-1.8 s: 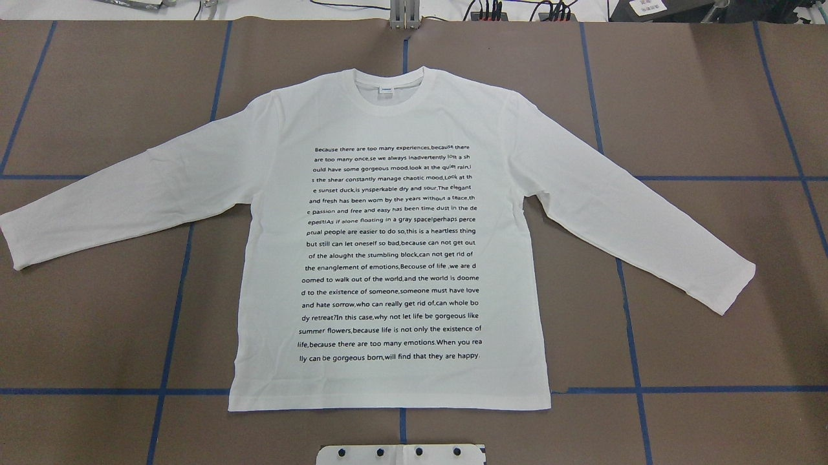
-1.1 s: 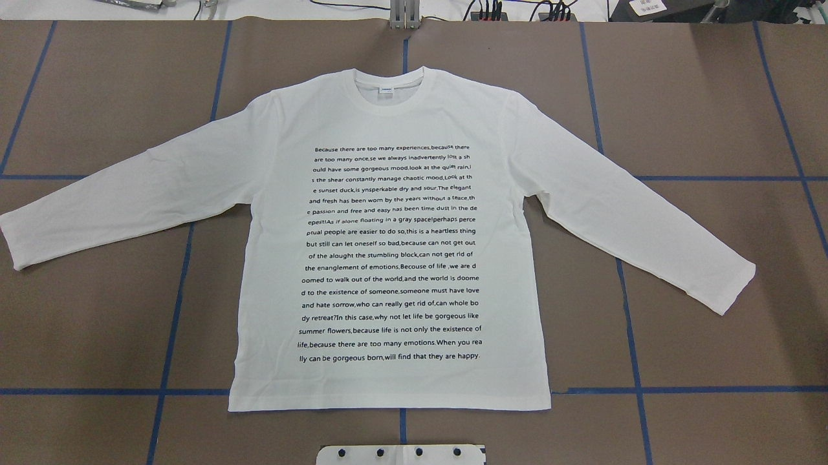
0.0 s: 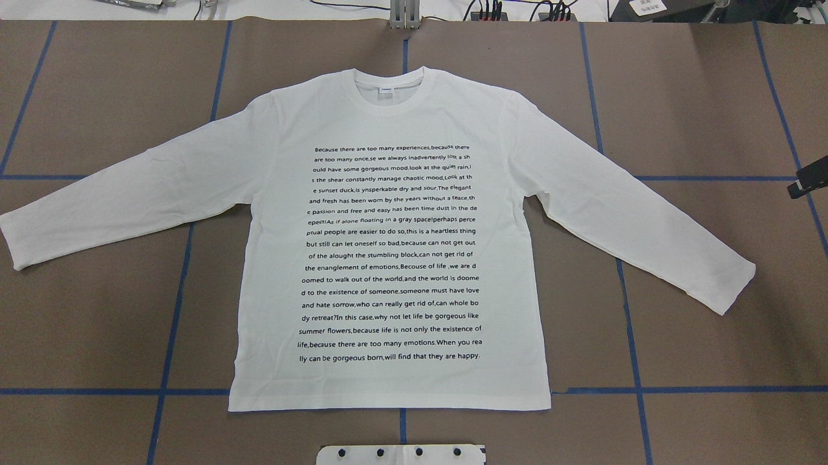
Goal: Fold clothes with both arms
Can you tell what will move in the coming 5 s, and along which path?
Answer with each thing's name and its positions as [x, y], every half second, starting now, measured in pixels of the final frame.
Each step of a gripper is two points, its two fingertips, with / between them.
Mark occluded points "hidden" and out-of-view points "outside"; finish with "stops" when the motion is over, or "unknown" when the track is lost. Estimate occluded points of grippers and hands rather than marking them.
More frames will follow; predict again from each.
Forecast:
robot's right gripper: [779, 206]/[827, 202] [753, 239]/[801, 235] [724, 255]/[769, 252] [711, 264]/[754, 263] [716, 268]/[760, 267] [724, 273]/[761, 272] [730, 274]/[746, 274] [731, 267]/[732, 267] [708, 242]/[708, 242] [612, 162]/[612, 162] [499, 75]/[500, 75]

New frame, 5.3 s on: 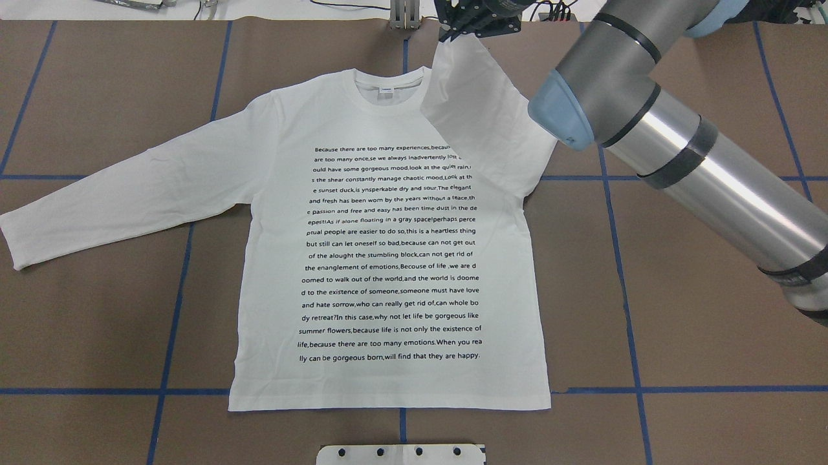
robot's right gripper: [440, 38]/[441, 38] [362, 43]/[363, 43] [340, 71]/[341, 72] [314, 76]/[315, 77] [301, 89]/[301, 89] [301, 110]/[301, 110] [284, 131]/[285, 131] [280, 162]/[281, 161] [268, 165]/[271, 164] [238, 160]/[276, 152] [256, 141]/[309, 134]

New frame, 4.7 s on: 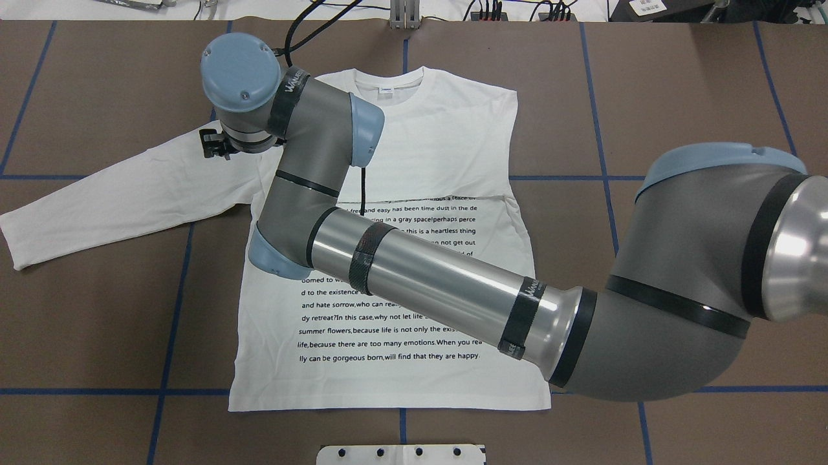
robot's left gripper: outside outside outside outside outside/[16, 224] outside/[28, 229] outside/[25, 232] outside/[23, 233] outside/[19, 233] [0, 231]/[18, 231] [13, 227]/[14, 227]
robot's right gripper: [232, 153]/[283, 145] [315, 134]/[368, 127] [450, 136]/[501, 133] [546, 136]/[596, 135] [602, 137]/[655, 131] stops

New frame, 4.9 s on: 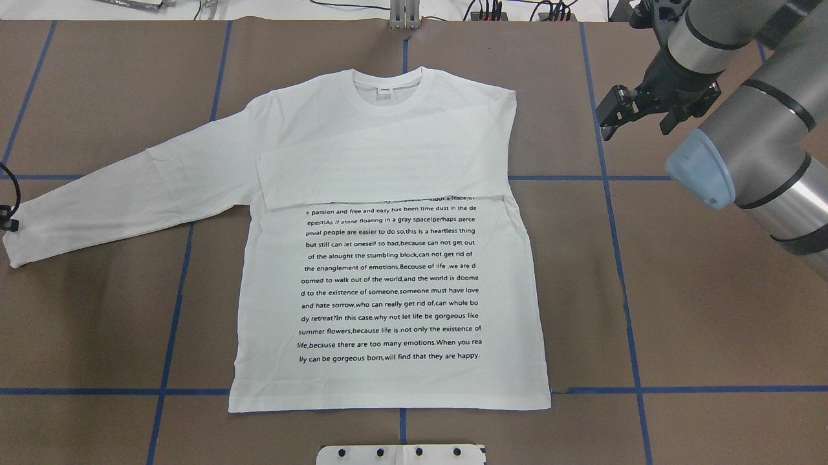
white long-sleeve printed shirt: [362, 238] [362, 238] [367, 238] [374, 240] [383, 242] [387, 243] stops
robot's left gripper: [12, 228]/[14, 228] [17, 225]/[18, 224] [59, 197]/[60, 197] [173, 131]/[174, 130] [303, 77]/[303, 77] [368, 57]/[369, 57] [407, 75]/[408, 75] [423, 83]/[424, 82] [449, 132]/[450, 131] [462, 182]/[463, 181] [472, 191]/[473, 190]
robot's right gripper: [606, 137]/[660, 131] [608, 136]/[662, 131] [620, 137]/[674, 132] [652, 158]/[706, 153] [683, 183]/[735, 179] [690, 185]/[741, 181] [692, 182]/[744, 179] [693, 180]/[745, 178] [692, 178]/[744, 176] [688, 176]/[739, 174] [686, 174]/[736, 172]

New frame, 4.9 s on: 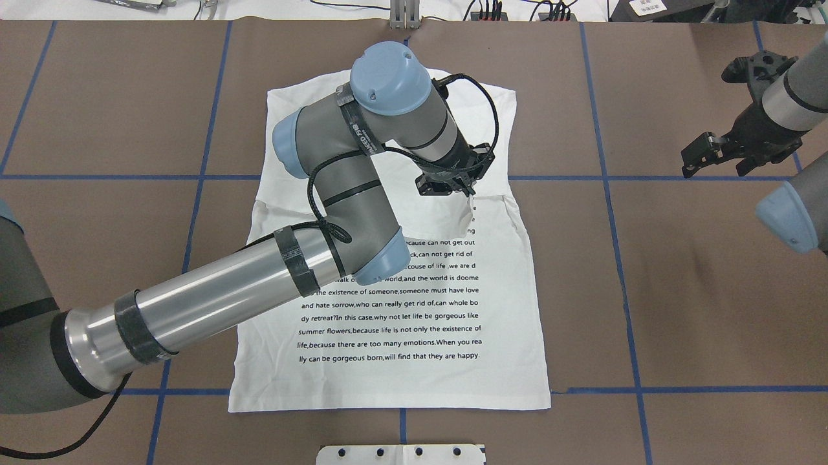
robot's left gripper: [468, 191]/[469, 190] [465, 195]/[491, 182] [423, 205]/[468, 186] [334, 229]/[385, 218] [247, 251]/[299, 245] [205, 265]/[258, 261] stops
robot's right gripper: [686, 174]/[737, 172] [683, 172]/[733, 170] [670, 170]/[718, 169] [632, 205]/[681, 206] [585, 272]/[636, 276] [538, 357]/[590, 361] [528, 392]/[579, 395] [524, 400]/[572, 402] [526, 400]/[569, 402] [529, 401]/[563, 403] [531, 402]/[562, 404]

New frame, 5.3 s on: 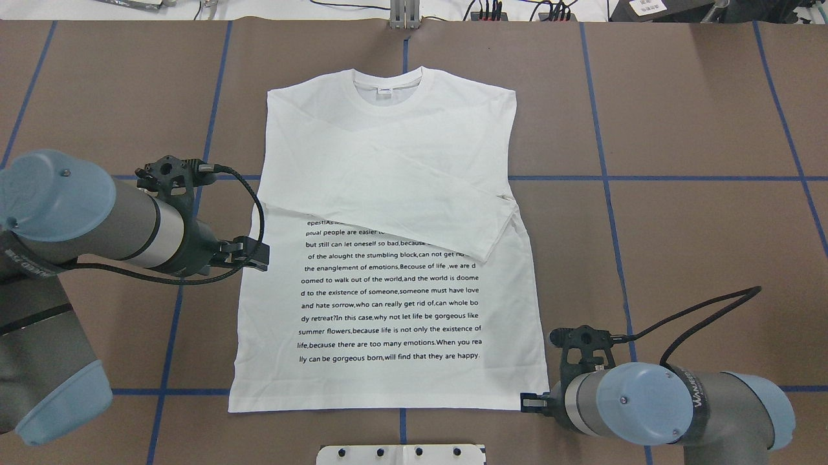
robot's left gripper: [211, 268]/[264, 264] [211, 268]/[264, 265] [211, 268]/[264, 265] [211, 268]/[264, 264] [206, 280]/[259, 272] [218, 357]/[269, 342] [222, 383]/[267, 370] [220, 390]/[262, 380] [222, 395]/[257, 387] [222, 397]/[254, 390] [223, 399]/[253, 392]
robot's right gripper: [533, 404]/[559, 405] [534, 404]/[559, 406] [536, 405]/[556, 406] [543, 405]/[544, 405] [540, 399]/[541, 399] [538, 393]/[539, 393] [535, 388]/[536, 388] [536, 387]/[537, 388] [536, 385]/[537, 385] stops

